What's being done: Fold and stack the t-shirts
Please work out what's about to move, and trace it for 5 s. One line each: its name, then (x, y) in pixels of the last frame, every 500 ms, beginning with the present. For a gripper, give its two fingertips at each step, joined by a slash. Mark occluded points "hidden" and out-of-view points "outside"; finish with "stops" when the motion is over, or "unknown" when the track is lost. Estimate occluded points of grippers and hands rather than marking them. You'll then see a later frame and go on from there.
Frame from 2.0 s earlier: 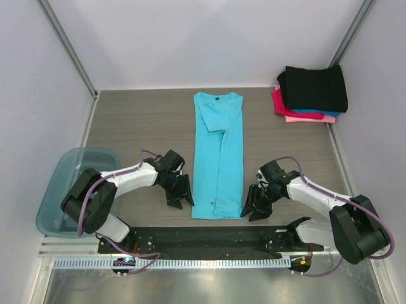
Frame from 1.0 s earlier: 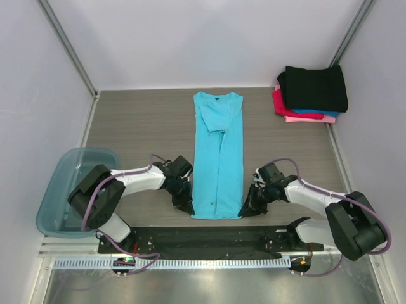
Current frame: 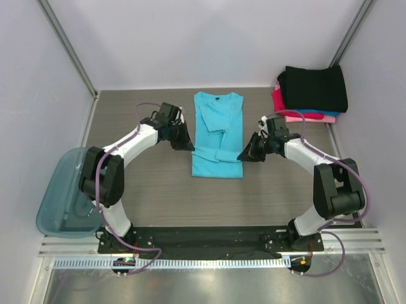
turquoise t-shirt: (218, 136) (218, 132) (218, 131) (218, 131) (218, 131) (218, 131) (217, 130) (215, 126) (213, 122) (213, 122) (213, 116)
robot's left gripper: (193, 149)/(194, 149) (191, 136)/(191, 136) (194, 133)/(194, 133) (181, 140)/(192, 136) (183, 166)/(193, 159) (193, 167)/(200, 161) (195, 170)/(195, 170) (196, 150)/(196, 150) (190, 147)/(191, 147) (191, 118)/(191, 118) (192, 101)/(195, 100)
robot's right gripper: (239, 159)/(239, 159) (237, 142)/(237, 142) (240, 139)/(240, 139) (242, 136)/(250, 141) (240, 165)/(246, 171) (236, 164)/(241, 170) (239, 167)/(239, 167) (240, 134)/(240, 134) (241, 133)/(241, 133) (234, 114)/(234, 114) (228, 92)/(232, 94)

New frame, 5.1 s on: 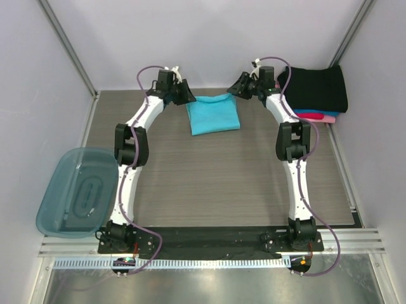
turquoise t-shirt: (213, 115) (213, 115) (213, 115) (213, 115) (212, 114) (217, 112) (248, 103) (267, 98) (286, 85) (304, 79) (307, 80)
robot's left gripper: (191, 101)/(195, 100) (189, 101)/(195, 99) (200, 122)/(203, 121) (200, 130)/(203, 129) (200, 129)/(203, 127) (199, 129)/(203, 128) (191, 120)/(195, 119) (194, 119)/(199, 119) (199, 119)/(204, 118) (202, 118)/(206, 118) (205, 119)/(210, 119)
robot's right gripper: (227, 92)/(232, 94) (240, 95)/(248, 98) (236, 112)/(242, 117) (229, 109)/(234, 114) (220, 110)/(224, 114) (220, 114)/(220, 115) (247, 102)/(248, 102) (270, 88)/(271, 88) (295, 72)/(296, 71) (318, 68)/(320, 68) (325, 72)/(326, 72)

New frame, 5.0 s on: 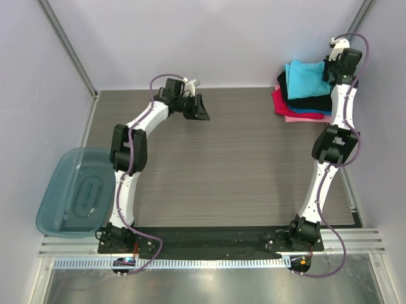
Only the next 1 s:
robot's left gripper: (205, 119)/(210, 119) (205, 119)/(211, 119) (190, 116)/(199, 117)
robot's right gripper: (325, 73)/(326, 73) (321, 66)/(339, 63) (290, 62)/(310, 64)

